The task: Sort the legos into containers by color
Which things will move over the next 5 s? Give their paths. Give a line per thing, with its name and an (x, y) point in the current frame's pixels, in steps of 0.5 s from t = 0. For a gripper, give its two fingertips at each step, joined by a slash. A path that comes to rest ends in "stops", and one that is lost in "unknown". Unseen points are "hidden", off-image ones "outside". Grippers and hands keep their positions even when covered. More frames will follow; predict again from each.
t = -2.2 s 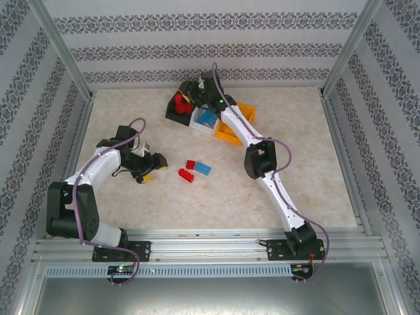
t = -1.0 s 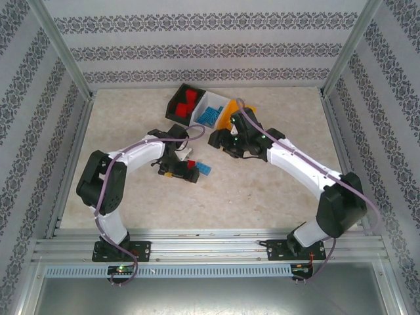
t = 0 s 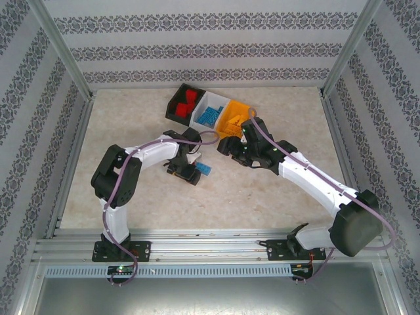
long red lego brick: hidden hidden hidden (182, 176) (184, 177) (173, 139) (180, 107) (189, 102) stops
robot's left gripper: (179, 176)/(192, 183) (171, 165)/(189, 167) (180, 171)/(197, 178) (180, 174)/(194, 181) (184, 175)/(189, 178) (173, 140)/(178, 138) (177, 110)/(179, 105) (183, 96)/(190, 84) (177, 144)/(192, 139) (180, 166)/(197, 167) (184, 161)/(200, 162)
robot's right gripper: (220, 149)/(231, 155) (220, 149)/(231, 155) (220, 149)/(231, 156) (218, 150)/(229, 157) (218, 151)/(229, 157) (220, 151)/(231, 158) (218, 150)/(229, 157) (219, 150)/(230, 157) (208, 161)/(221, 164) (211, 166)/(225, 169) (217, 171)/(231, 175)

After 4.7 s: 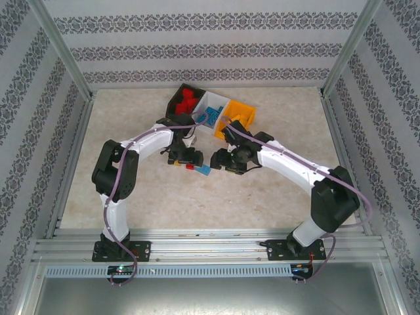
small red lego brick: (190, 165) (190, 165) (188, 165) (187, 165) (185, 165) (183, 165) (180, 157) (177, 127) (186, 102) (183, 104) (183, 104)
blue lego brick: (203, 169) (202, 169) (198, 171) (194, 173) (190, 176) stops
robot's left gripper: (181, 165)/(198, 166) (181, 164)/(197, 165) (178, 168)/(191, 169) (169, 171)/(186, 172) (175, 162)/(191, 164) (177, 165)/(188, 166) (179, 167)/(187, 166) (175, 126)/(180, 120) (182, 103)/(188, 91) (171, 126)/(182, 111) (145, 165)/(162, 151)
robot's right gripper: (214, 167)/(228, 171) (218, 172)/(231, 176) (214, 171)/(228, 175) (206, 168)/(219, 171) (202, 165)/(215, 168) (202, 165)/(216, 169) (203, 167)/(217, 170) (213, 161)/(226, 165) (216, 160)/(229, 165) (197, 167)/(211, 165) (187, 183)/(199, 171)

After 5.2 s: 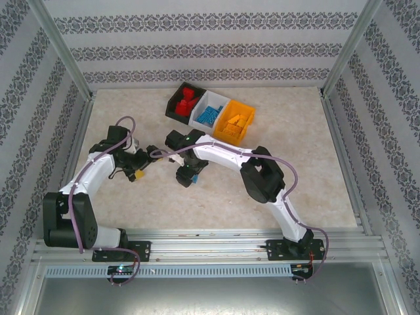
blue lego brick: (190, 177) (191, 177) (199, 169) (204, 129) (207, 108) stops
robot's left gripper: (144, 173)/(161, 159) (141, 174)/(157, 160) (137, 170)/(152, 155) (135, 167)/(151, 152) (134, 164)/(150, 149) (130, 159)/(147, 146) (115, 158)/(136, 150) (106, 153)/(128, 146) (107, 154)/(129, 148) (111, 150)/(133, 145) (124, 152)/(146, 152)
robot's right gripper: (188, 182)/(198, 170) (190, 181)/(196, 173) (195, 170)/(200, 168) (206, 102)/(211, 105) (204, 98)/(214, 108) (239, 118)/(254, 122) (263, 130)/(280, 131) (273, 131)/(290, 131) (270, 143)/(287, 143) (273, 143)/(293, 143) (272, 142)/(294, 143)

